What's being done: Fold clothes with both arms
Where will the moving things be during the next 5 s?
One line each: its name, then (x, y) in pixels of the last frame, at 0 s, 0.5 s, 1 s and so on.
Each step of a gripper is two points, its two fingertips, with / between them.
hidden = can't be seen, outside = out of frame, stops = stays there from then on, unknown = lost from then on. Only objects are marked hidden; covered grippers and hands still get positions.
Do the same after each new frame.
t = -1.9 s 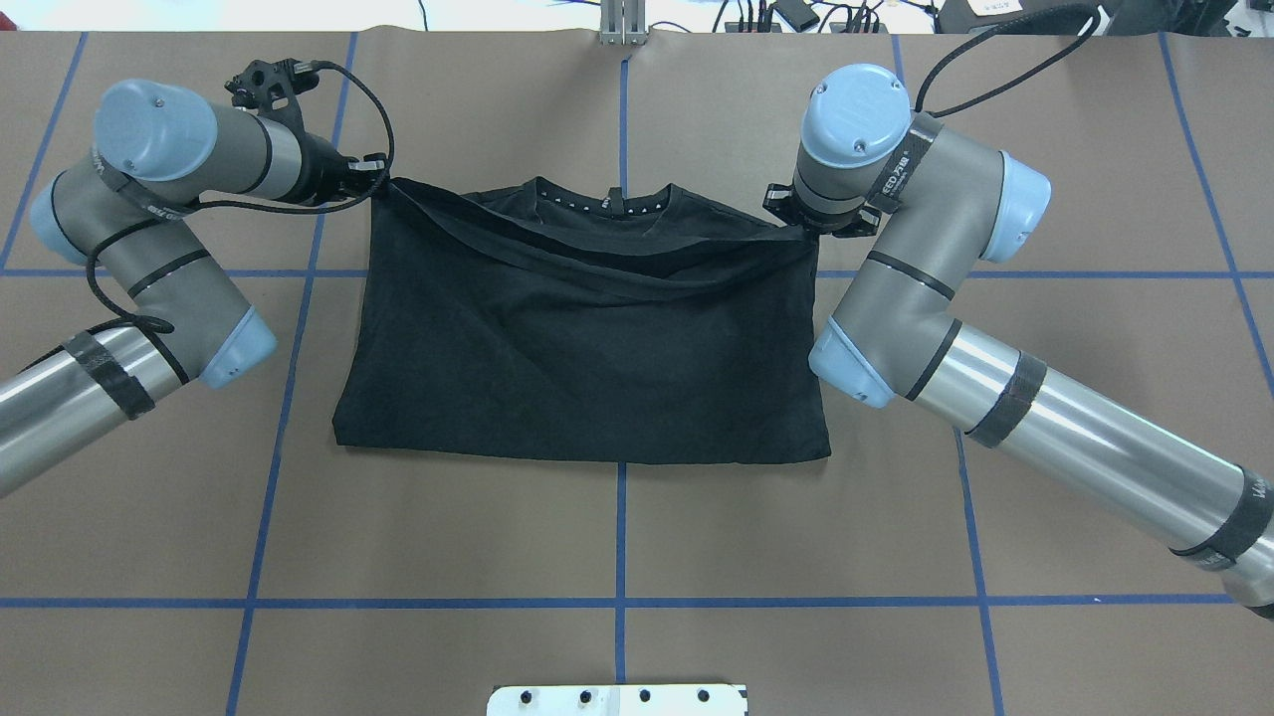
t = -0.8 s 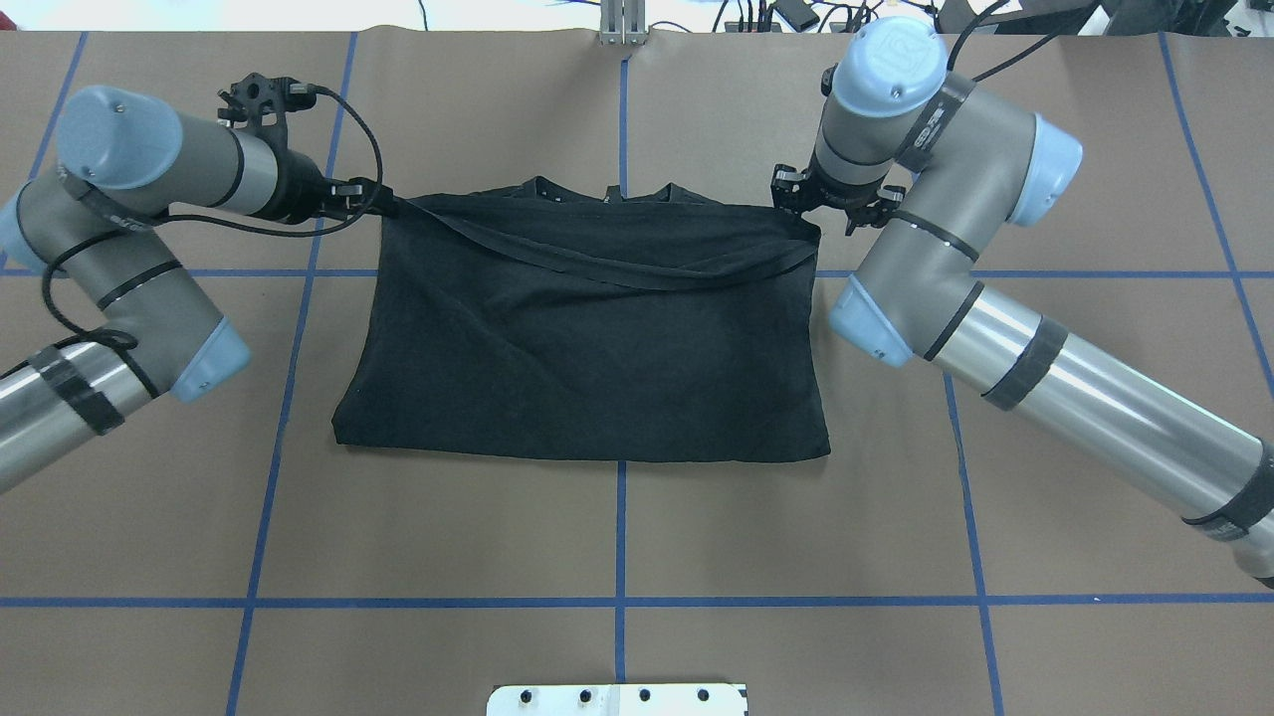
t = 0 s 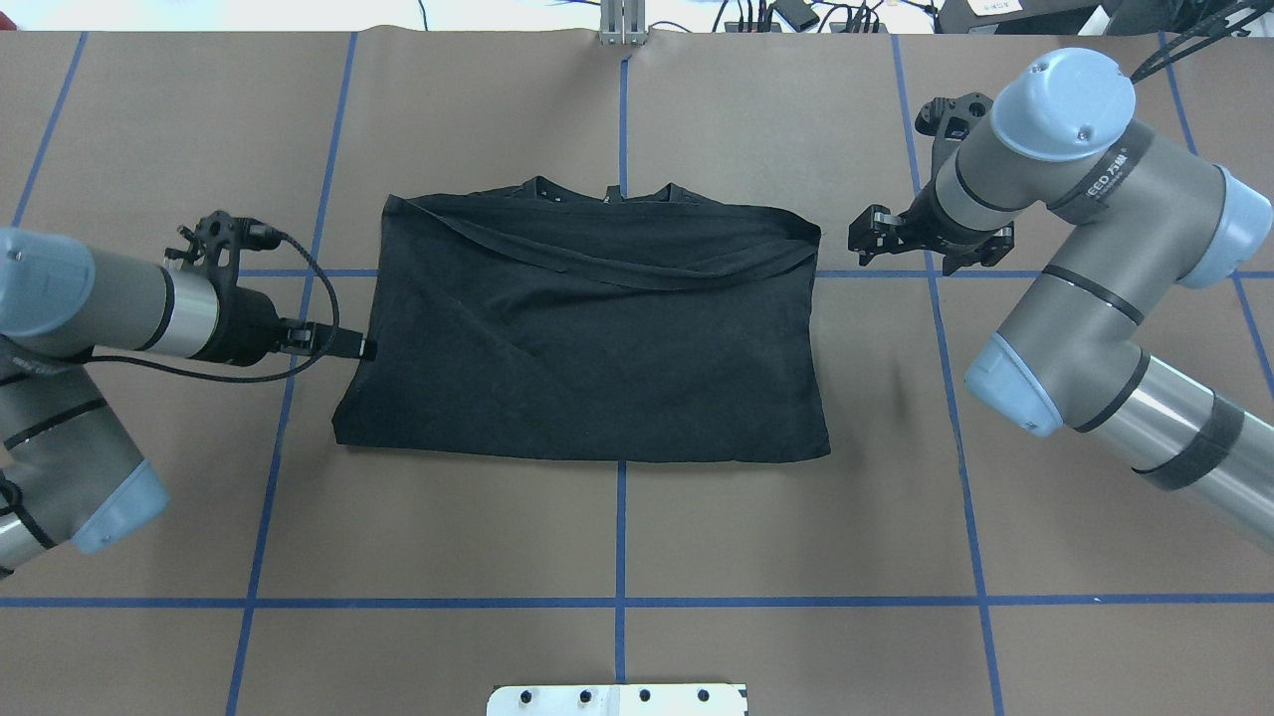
black t-shirt: (591, 328) (591, 328) (591, 328) (591, 328) (591, 328) (590, 327) (571, 324) (515, 304) (473, 275) (470, 269) (467, 262)
robot's left gripper: (322, 347)/(377, 353) (345, 405)/(390, 411) (349, 413)/(387, 418) (337, 420)/(372, 424) (349, 422)/(366, 424) (357, 422)/(358, 422) (321, 381)/(321, 381) (265, 247)/(266, 248) (284, 142)/(285, 142) (275, 86)/(296, 98) (219, 95)/(269, 124)
robot's right gripper: (864, 260)/(939, 268) (867, 263)/(943, 272) (866, 263)/(942, 272) (865, 265)/(941, 273) (865, 265)/(941, 273) (864, 266)/(940, 274) (853, 274)/(929, 282) (840, 284)/(917, 291) (835, 286)/(911, 293) (827, 291)/(903, 297) (747, 265)/(819, 277)

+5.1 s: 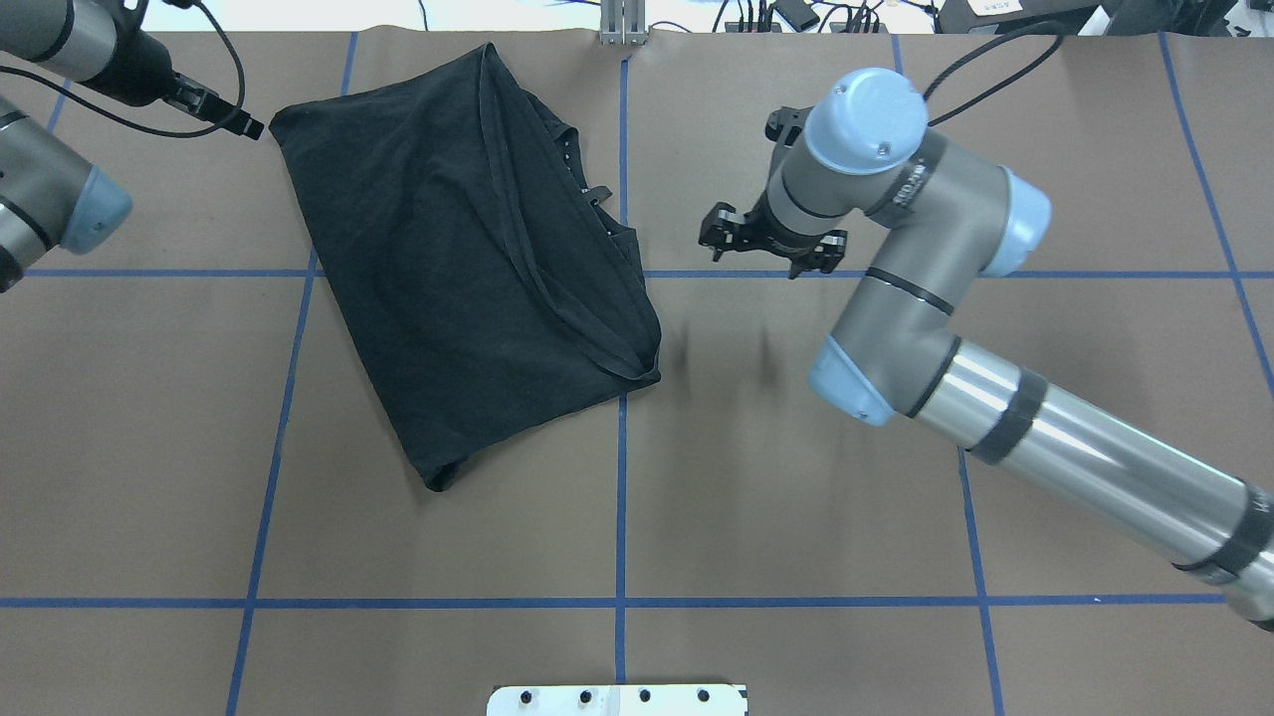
black t-shirt: (466, 261) (466, 261) (466, 261) (466, 261) (466, 261) (466, 261) (466, 261) (466, 261) (470, 268) (496, 297) (515, 321)
robot's left gripper: (210, 105)/(261, 133) (199, 123)/(253, 144) (198, 126)/(251, 147) (197, 127)/(251, 148) stops
robot's right gripper: (717, 256)/(787, 271) (643, 242)/(709, 263) (620, 263)/(682, 282) (616, 287)/(664, 302) (620, 291)/(652, 301) (620, 291)/(650, 300) (624, 293)/(647, 300) (626, 294)/(645, 299) (633, 302)/(634, 302) (647, 357)/(648, 357) (659, 428)/(660, 428)

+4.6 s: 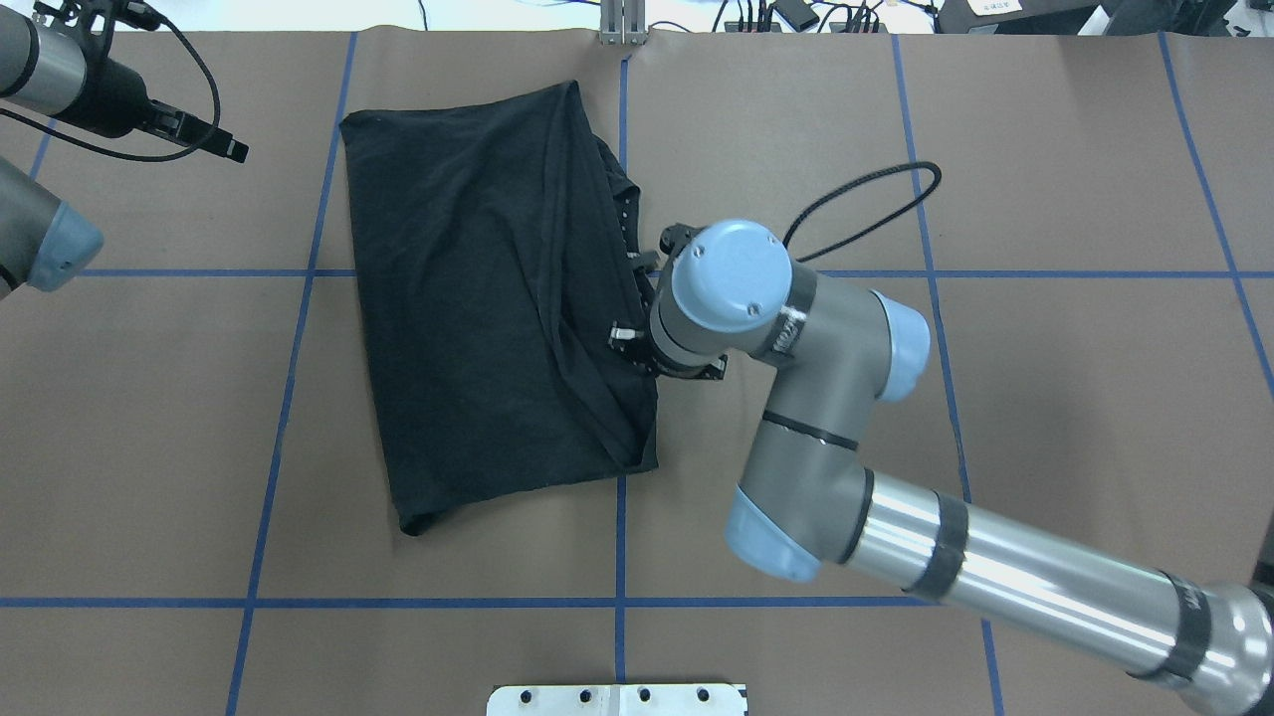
black t-shirt: (504, 304) (517, 323) (527, 336) stops
robot's left gripper: (193, 135)/(246, 156) (195, 136)/(247, 157) (198, 137)/(250, 158) (199, 139)/(252, 159) (213, 151)/(265, 170) (216, 155)/(268, 174) stops
robot's right gripper: (651, 372)/(652, 372) (660, 432)/(662, 432) (664, 425)/(683, 430) (632, 342)/(702, 360) (590, 353)/(662, 369) (571, 469)/(646, 466) (577, 499)/(638, 481) (561, 471)/(629, 446) (564, 474)/(623, 417) (608, 512)/(639, 441) (626, 536)/(649, 471)

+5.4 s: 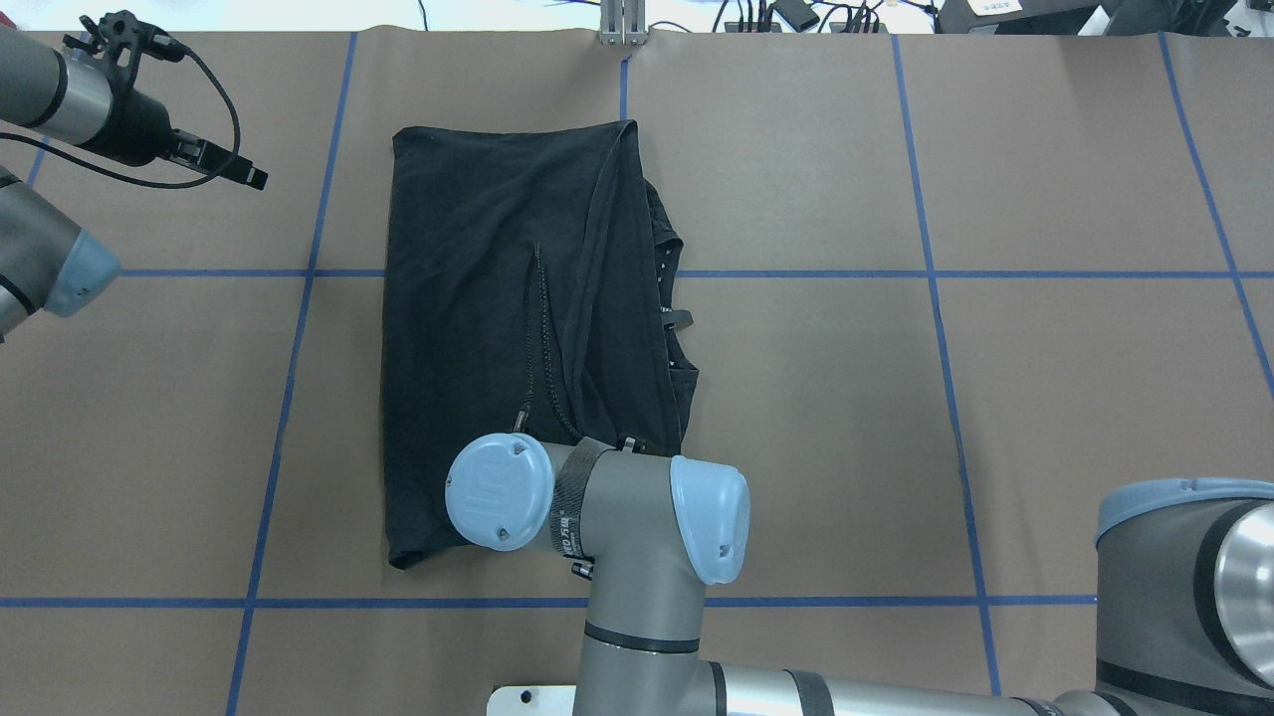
black t-shirt: (528, 336) (528, 336) (528, 336) (528, 336) (528, 336) (528, 336) (528, 336) (528, 336) (532, 340) (536, 344) (546, 358)
robot's right gripper: (631, 542)/(651, 482) (637, 544)/(655, 490) (639, 540)/(653, 495) (638, 537)/(650, 501) (642, 535)/(651, 510) (643, 533)/(649, 515) (634, 537)/(646, 504) (633, 531)/(642, 505) (639, 513)/(640, 513) (657, 509)/(658, 509) (721, 572)/(721, 571)

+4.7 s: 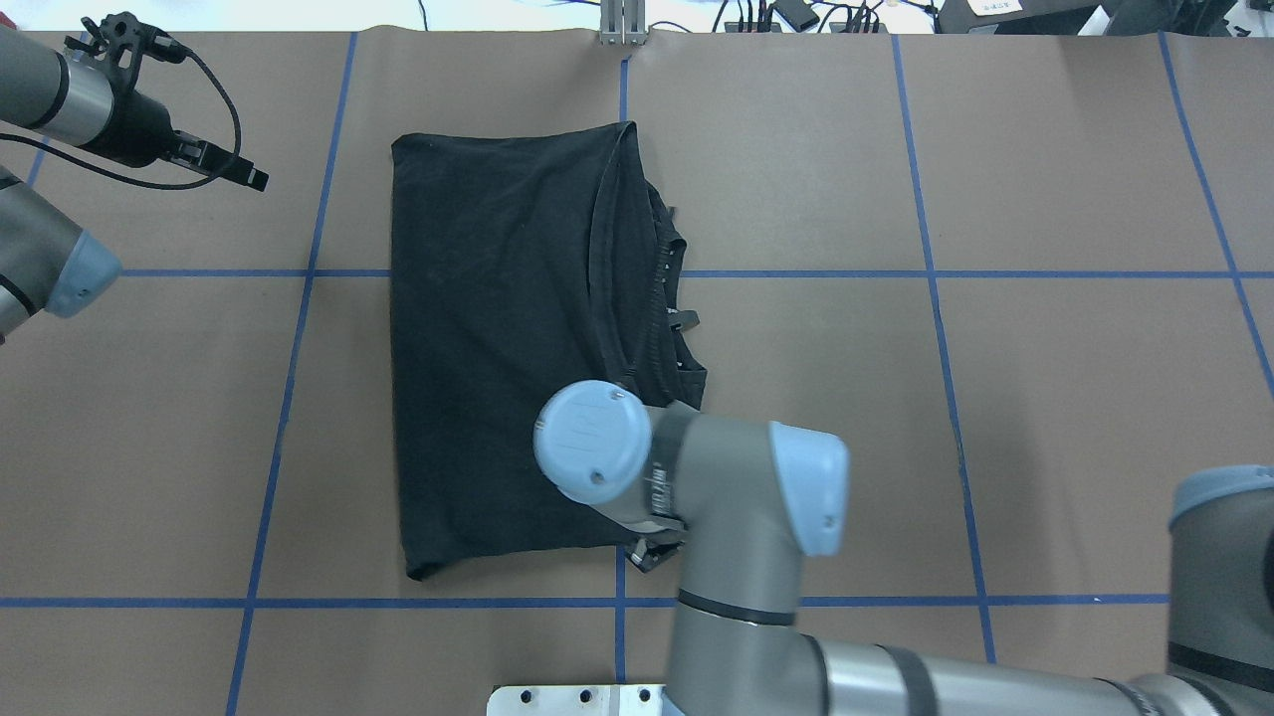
black t-shirt: (538, 346) (552, 367) (566, 387) stops
robot's left gripper: (214, 165)/(266, 184) (215, 164)/(267, 183) (219, 163)/(271, 180) (269, 207)/(323, 213) (331, 343)/(389, 338) (376, 510)/(435, 491) (398, 598)/(455, 568) (428, 612)/(474, 587) (451, 606)/(475, 593) (463, 600)/(464, 600) (464, 601)/(465, 600)
robot's right gripper: (692, 528)/(692, 528) (718, 602)/(721, 601) (679, 540)/(747, 518) (683, 447)/(768, 448) (739, 419)/(817, 443) (747, 415)/(821, 450) (743, 416)/(817, 450) (742, 416)/(817, 451) (742, 416)/(817, 451) (738, 434)/(812, 466) (710, 475)/(782, 505)

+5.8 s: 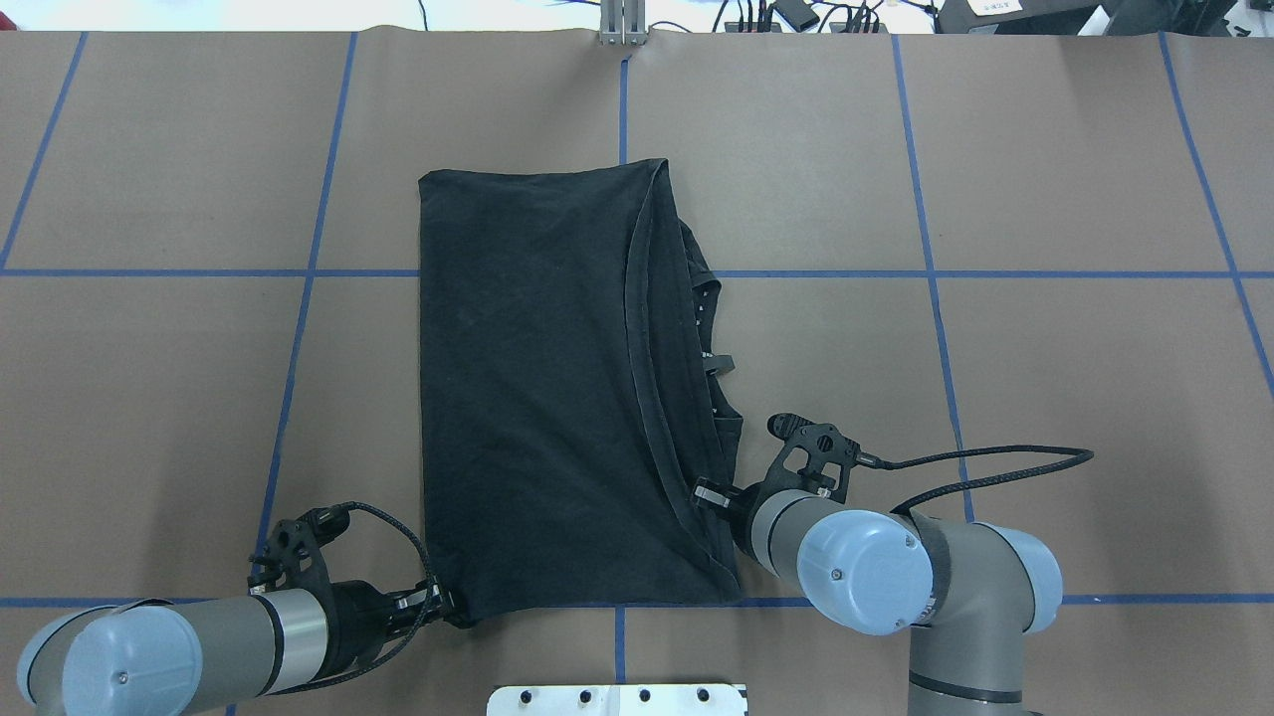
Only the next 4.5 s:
black t-shirt: (569, 392) (569, 392) (569, 392) (569, 392) (569, 394) (584, 438) (601, 473) (609, 429) (612, 390) (607, 370)
robot's left gripper: (464, 601)/(465, 600) (463, 601)/(465, 600) (463, 601)/(464, 600) (462, 601)/(463, 601) (462, 602)/(463, 601) (463, 622)/(464, 621) (455, 658)/(456, 657) (470, 532)/(472, 532) (492, 401)/(494, 400) (468, 312)/(470, 312)
robot's right gripper: (705, 491)/(745, 507) (705, 490)/(740, 504) (701, 490)/(734, 503) (712, 495)/(720, 498) (714, 497)/(716, 498) (708, 556)/(711, 557) (726, 581)/(729, 582) (750, 508)/(753, 509) (772, 451)/(774, 452) (754, 394)/(756, 395)

